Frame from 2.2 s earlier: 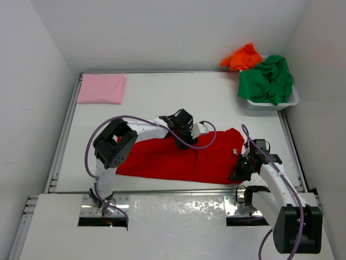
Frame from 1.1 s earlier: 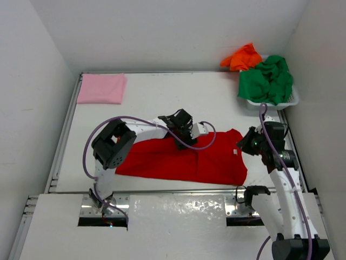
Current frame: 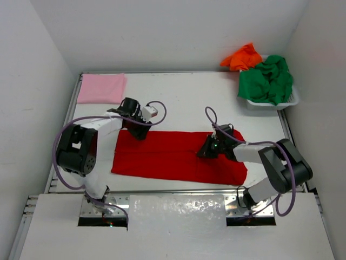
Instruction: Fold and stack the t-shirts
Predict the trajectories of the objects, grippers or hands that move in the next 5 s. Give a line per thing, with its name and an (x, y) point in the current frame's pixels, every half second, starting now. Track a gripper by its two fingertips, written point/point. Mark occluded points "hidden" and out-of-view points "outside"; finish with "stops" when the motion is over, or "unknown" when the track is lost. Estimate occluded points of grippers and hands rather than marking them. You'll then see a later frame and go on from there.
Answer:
red t-shirt: (182, 156) (181, 156) (181, 156) (181, 156) (181, 156) (181, 156) (181, 156) (181, 156) (181, 156) (180, 156) (174, 149)
robot's left gripper: (140, 133)/(145, 138) (138, 133)/(143, 138) (121, 117)/(129, 121) (113, 126)/(121, 129) (122, 133)/(123, 133) (121, 135)/(122, 135) (120, 135)/(121, 136) (120, 136)/(121, 136) (120, 136)/(121, 136) (120, 135)/(121, 136) (117, 139)/(118, 139)
robot's right gripper: (197, 154)/(197, 154) (195, 149)/(196, 149) (226, 122)/(233, 125) (229, 130)/(233, 132) (232, 134)/(232, 134) (236, 137)/(236, 137) (235, 130)/(238, 132) (231, 142)/(235, 144) (236, 152)/(244, 155) (238, 175)/(242, 178) (236, 165)/(236, 165)

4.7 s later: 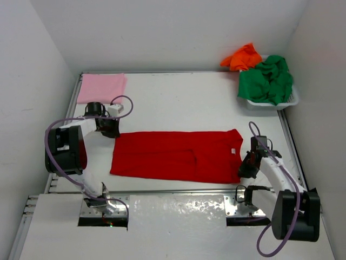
red t-shirt: (180, 156) (172, 145) (164, 135) (168, 126) (169, 126) (169, 126) (169, 126) (169, 126) (172, 128) (182, 131) (185, 131)
robot's left gripper: (120, 135)/(120, 136) (113, 142)/(113, 142) (106, 148)/(107, 148) (112, 153)/(116, 156) (112, 153)/(116, 156) (108, 143)/(114, 145) (108, 135)/(113, 137) (108, 134)/(113, 136) (111, 135)/(116, 137) (141, 136)/(144, 141) (156, 158)/(153, 166)
robot's right gripper: (239, 175)/(240, 175) (231, 151)/(232, 151) (222, 112)/(222, 112) (213, 88)/(218, 90) (210, 71)/(219, 74) (182, 132)/(190, 135) (160, 169)/(168, 173) (156, 168)/(158, 170) (166, 172)/(167, 172) (197, 176)/(197, 176) (202, 175)/(209, 177)

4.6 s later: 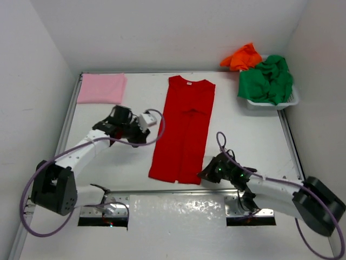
red t-shirt: (183, 131) (185, 131) (187, 131) (187, 128) (188, 123) (188, 118) (188, 114) (188, 112) (188, 112) (188, 112) (188, 109)
robot's left gripper: (144, 137)/(147, 143) (156, 161)/(152, 168) (157, 175)/(152, 180) (160, 177)/(159, 178) (168, 158)/(167, 159) (169, 116)/(169, 117) (169, 112)/(169, 113) (170, 107)/(170, 109) (162, 87)/(167, 94) (166, 103)/(169, 108) (161, 135)/(165, 140)
robot's right gripper: (199, 175)/(199, 175) (203, 175)/(210, 177) (206, 180)/(213, 181) (204, 180)/(206, 181) (204, 166)/(204, 166) (209, 125)/(209, 125) (211, 120)/(211, 120) (212, 119)/(212, 119) (217, 94)/(222, 95) (195, 108)/(195, 108) (181, 115)/(181, 115)

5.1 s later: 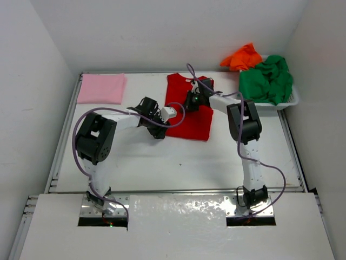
red t-shirt: (189, 108) (188, 105) (188, 102) (188, 100) (188, 101) (186, 112) (181, 133) (177, 138) (176, 135) stops
robot's left gripper: (161, 133)/(164, 138) (159, 130)/(162, 135) (163, 118)/(163, 129) (167, 119)/(165, 130) (166, 124)/(166, 125) (163, 134)/(163, 135) (151, 163)/(151, 164) (147, 130)/(147, 132) (151, 111)/(152, 112) (147, 120)/(148, 121) (145, 128)/(145, 129)
robot's right gripper: (181, 110)/(181, 110) (181, 102)/(182, 102) (205, 90)/(213, 92) (205, 126)/(212, 129) (204, 127)/(204, 128) (205, 139)/(206, 139) (205, 169)/(206, 169) (202, 137)/(203, 137) (202, 125)/(202, 126) (199, 142)/(199, 142) (193, 153)/(194, 153)

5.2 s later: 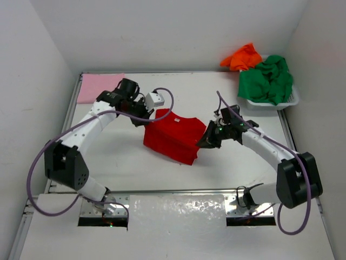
red t-shirt: (175, 137) (175, 134) (177, 131) (178, 130) (178, 130) (179, 128) (182, 121) (183, 120) (183, 120) (185, 126) (184, 129)
robot's left gripper: (148, 123)/(148, 124) (156, 109)/(156, 109) (160, 106)/(161, 106) (158, 93)/(163, 96) (160, 95)/(164, 98) (162, 109)/(166, 111) (157, 106)/(163, 108) (151, 107)/(159, 111) (156, 129)/(162, 131) (161, 134)/(161, 135) (156, 138)/(157, 138)
robot's right gripper: (196, 146)/(196, 146) (201, 130)/(201, 130) (203, 124)/(203, 124) (211, 103)/(214, 104) (201, 112)/(201, 112) (202, 120)/(202, 120) (201, 103)/(201, 103) (200, 98)/(206, 99) (199, 101)/(201, 101) (207, 108)/(208, 108) (208, 112)/(215, 114)

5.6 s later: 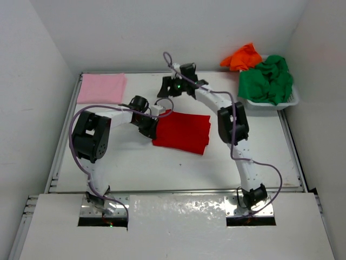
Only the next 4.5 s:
robot's left gripper: (156, 138)/(156, 139) (156, 139)/(156, 139) (155, 139)/(156, 139) (155, 139)/(156, 139) (155, 139)/(156, 139) (154, 138)/(155, 138) (154, 125)/(159, 128) (150, 120)/(165, 124) (134, 97)/(151, 104) (138, 107)/(148, 109)
robot's right gripper: (159, 96)/(167, 94) (161, 110)/(165, 110) (161, 112)/(164, 112) (160, 111)/(166, 112) (164, 113)/(164, 113) (162, 108)/(166, 108) (173, 95)/(183, 95) (197, 110)/(207, 110) (203, 128)/(216, 129) (204, 126)/(217, 127)

